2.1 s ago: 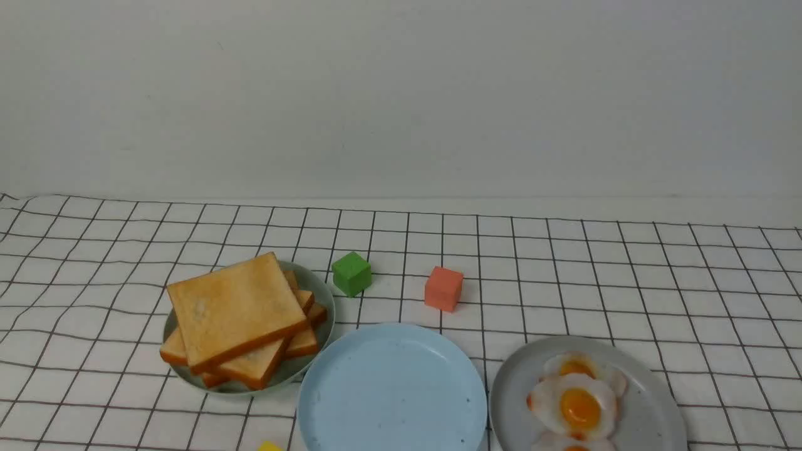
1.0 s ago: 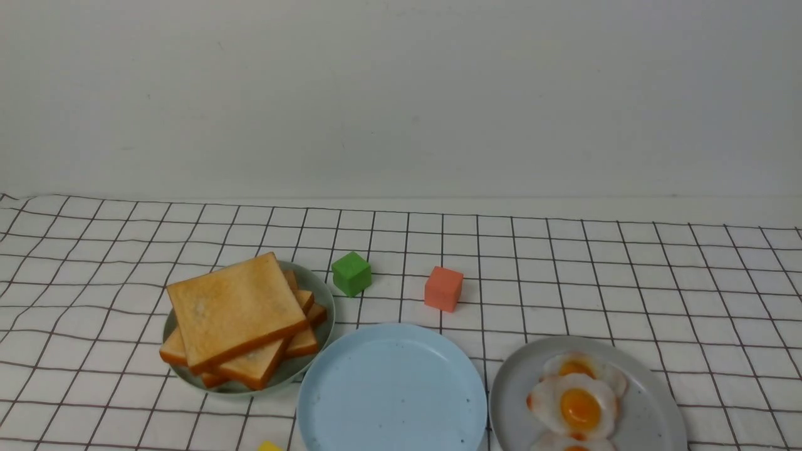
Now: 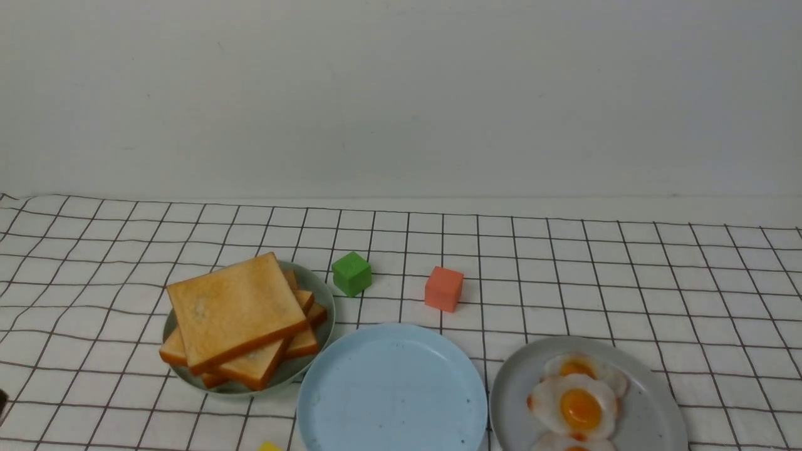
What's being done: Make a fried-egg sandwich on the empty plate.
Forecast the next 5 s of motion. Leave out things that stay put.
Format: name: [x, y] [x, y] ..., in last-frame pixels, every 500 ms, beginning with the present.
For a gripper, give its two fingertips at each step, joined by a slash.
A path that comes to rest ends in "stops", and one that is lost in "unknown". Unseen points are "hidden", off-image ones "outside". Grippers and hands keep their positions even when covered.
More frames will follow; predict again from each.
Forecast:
toast slice: [237, 312] [237, 312] [237, 312] [237, 312] [237, 312] [237, 312] [242, 310] [252, 307] [258, 262] [385, 367] [395, 388]
robot's left gripper: outside outside [66, 250]/[91, 226] [144, 274]/[170, 261] [146, 288]/[173, 276] [175, 287]/[214, 271] [180, 295]/[218, 279] [205, 279]/[209, 277] [223, 207]/[227, 207] [365, 300]/[369, 302] [357, 294]/[389, 307]
robot's right gripper: outside outside outside [734, 366]/[760, 374] [704, 391]/[728, 392] [699, 396]/[722, 398] [691, 398]/[712, 399] [688, 398]/[709, 398] [688, 395]/[708, 395] [690, 393]/[711, 393] [693, 404]/[714, 403]

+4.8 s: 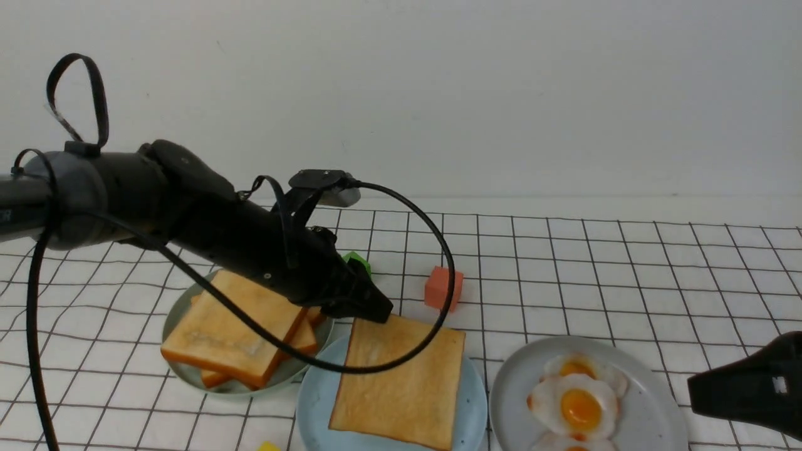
toast slice: [399, 382] [391, 396] stops
fried egg: [574, 406] [574, 406] [574, 406] [574, 406] [571, 405] [558, 398] [539, 391] [456, 387] [406, 386] stops
robot's left gripper: [372, 308]/[389, 314] [313, 237]/[360, 256] [258, 376]/[258, 376] [271, 419]/[271, 419] [278, 415]/[278, 415] [279, 427]/[279, 427] [279, 432]/[279, 432] [279, 435]/[279, 436] [267, 397]/[269, 399] [196, 309]/[202, 307] [149, 328]/[181, 304]
robot's right gripper: [692, 395]/[714, 394] [702, 394]/[725, 396] [659, 371]/[689, 384] [598, 397]/[623, 409] [593, 407]/[618, 419] [587, 408]/[597, 413] [590, 380]/[597, 383] [459, 356]/[464, 359] [428, 361]/[464, 366] [622, 352]/[678, 334] [658, 378]/[705, 347]

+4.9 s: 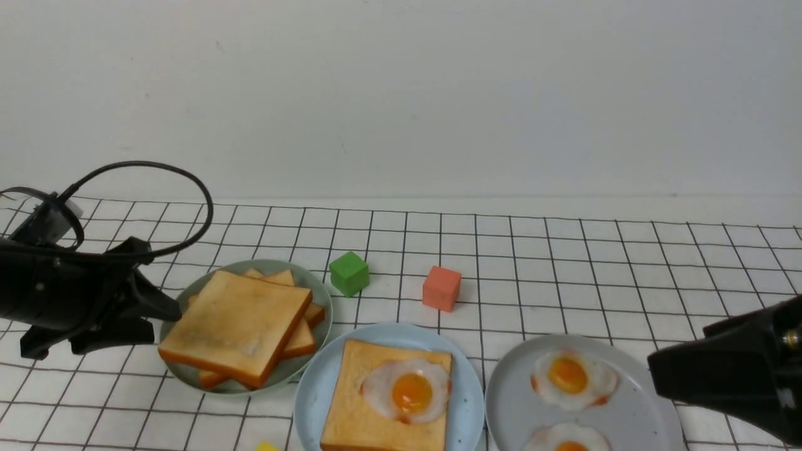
toast slice: [238, 328] [238, 328] [246, 320] [355, 361] [387, 380] [393, 391] stops
robot's left gripper: [154, 331]/[177, 311] [176, 333]/[204, 313] [191, 326]/[193, 324] [313, 352]/[315, 350] [333, 400]/[346, 393] [273, 320]/[321, 292] [112, 301]/[114, 301] outside outside outside outside
robot's right gripper: [657, 373]/[706, 345] [657, 379]/[705, 348] [661, 392]/[707, 360] [664, 405]/[710, 371] [667, 416]/[712, 381] [760, 414]/[781, 399] outside outside stops

